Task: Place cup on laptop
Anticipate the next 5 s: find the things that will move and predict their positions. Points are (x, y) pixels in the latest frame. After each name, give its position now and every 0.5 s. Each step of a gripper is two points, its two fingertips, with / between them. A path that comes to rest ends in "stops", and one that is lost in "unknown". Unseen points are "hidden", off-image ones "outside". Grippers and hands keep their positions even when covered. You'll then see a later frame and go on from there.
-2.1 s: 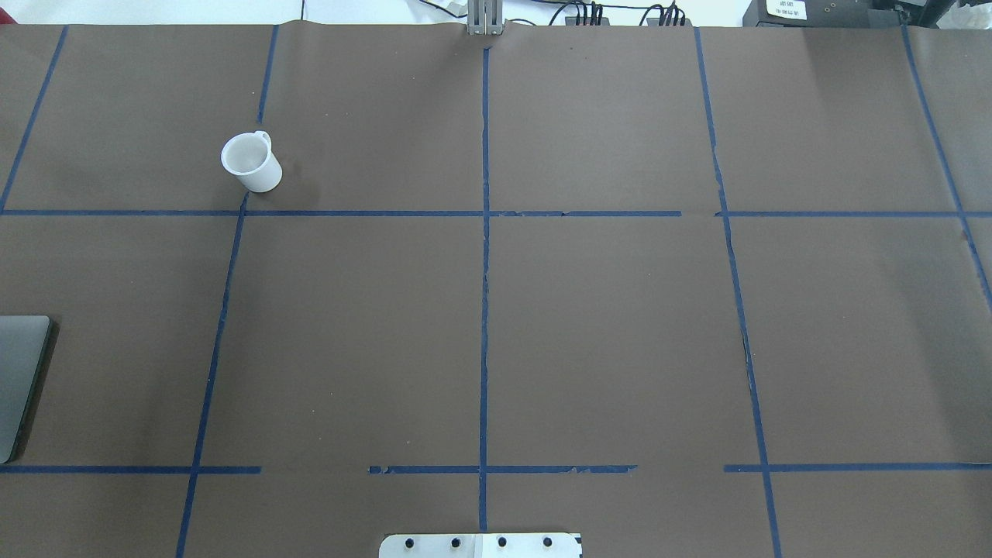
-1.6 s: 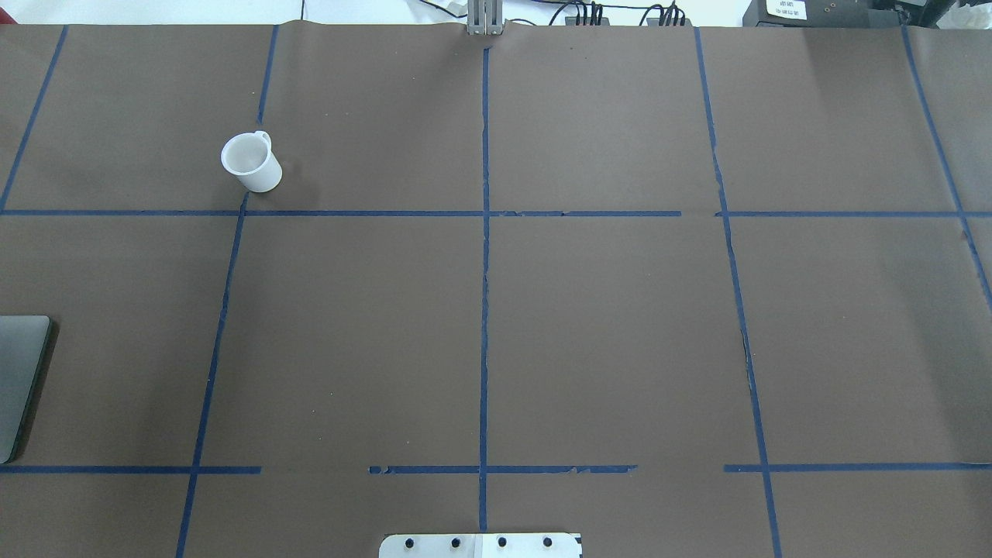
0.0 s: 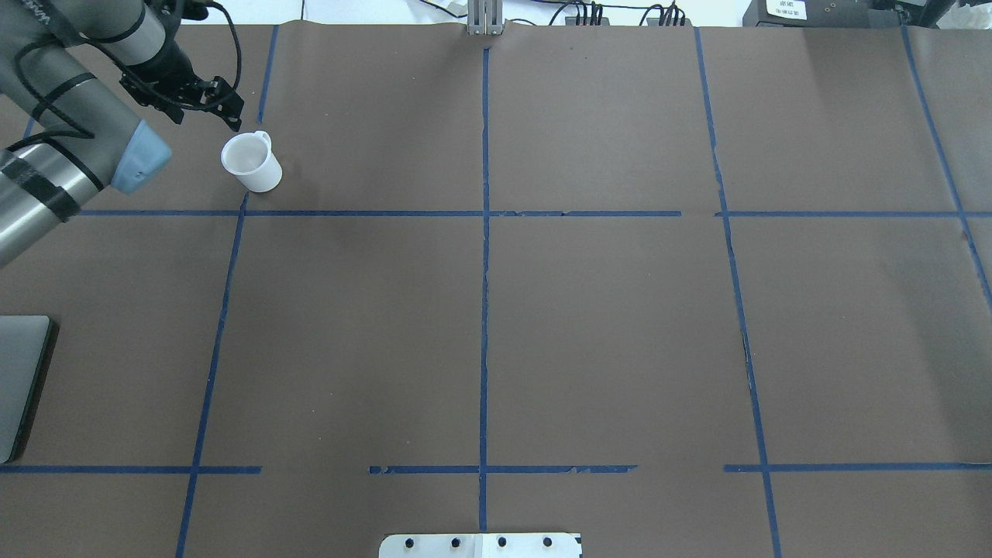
white cup with handle: (251, 161) (251, 161) (251, 161) (240, 166) (179, 191) (117, 216) hidden hidden hidden hidden hidden
robot's left gripper: (189, 120)/(240, 127) (224, 120)/(274, 124) (237, 139)/(284, 143) (250, 147)/(280, 150) (243, 139)/(251, 139) (141, 186)/(150, 187) (8, 285)/(18, 286) outside outside outside outside

